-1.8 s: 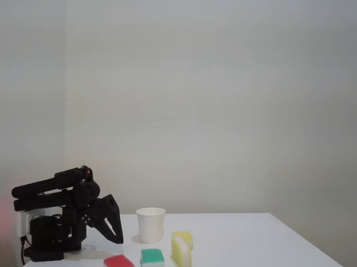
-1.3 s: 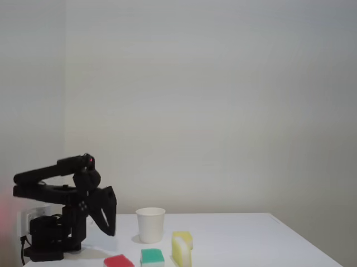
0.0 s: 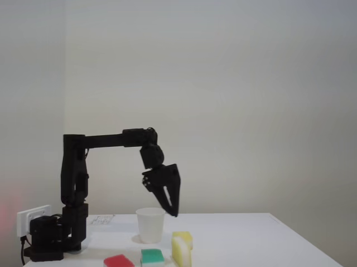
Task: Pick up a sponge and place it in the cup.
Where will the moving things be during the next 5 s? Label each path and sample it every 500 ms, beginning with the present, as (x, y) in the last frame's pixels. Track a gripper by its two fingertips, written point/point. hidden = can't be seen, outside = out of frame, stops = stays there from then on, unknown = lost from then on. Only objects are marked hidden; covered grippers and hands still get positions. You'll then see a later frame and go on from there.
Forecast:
yellow and white sponge: (181, 253) (181, 253) (183, 253) (182, 254) (186, 255) (192, 254) (187, 226) (176, 187) (163, 175) (151, 176) (152, 183)
black robot gripper: (173, 216)/(176, 216) (171, 225)/(185, 223) (173, 242)/(194, 240) (171, 246)/(197, 246) (179, 253)/(198, 255) (189, 254)/(199, 257) (184, 226)/(192, 229) (172, 187)/(180, 189) (159, 175)/(168, 176) (148, 177)/(157, 179) (147, 183)/(157, 185)

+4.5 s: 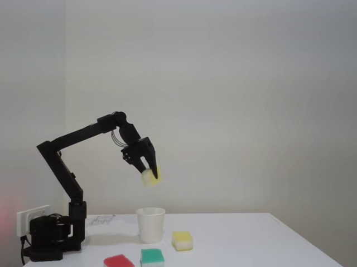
yellow and white sponge: (151, 176) (152, 183) (154, 192) hidden hidden hidden hidden hidden hidden hidden hidden
black robot gripper: (148, 177)/(157, 179) (147, 183)/(157, 185) (150, 193)/(160, 194) (145, 197)/(160, 194) (153, 190)/(159, 189) (139, 196)/(143, 195) (127, 221)/(131, 220) (124, 229)/(128, 228) (121, 236)/(125, 236) (120, 241)/(124, 241) (120, 241)/(124, 241)

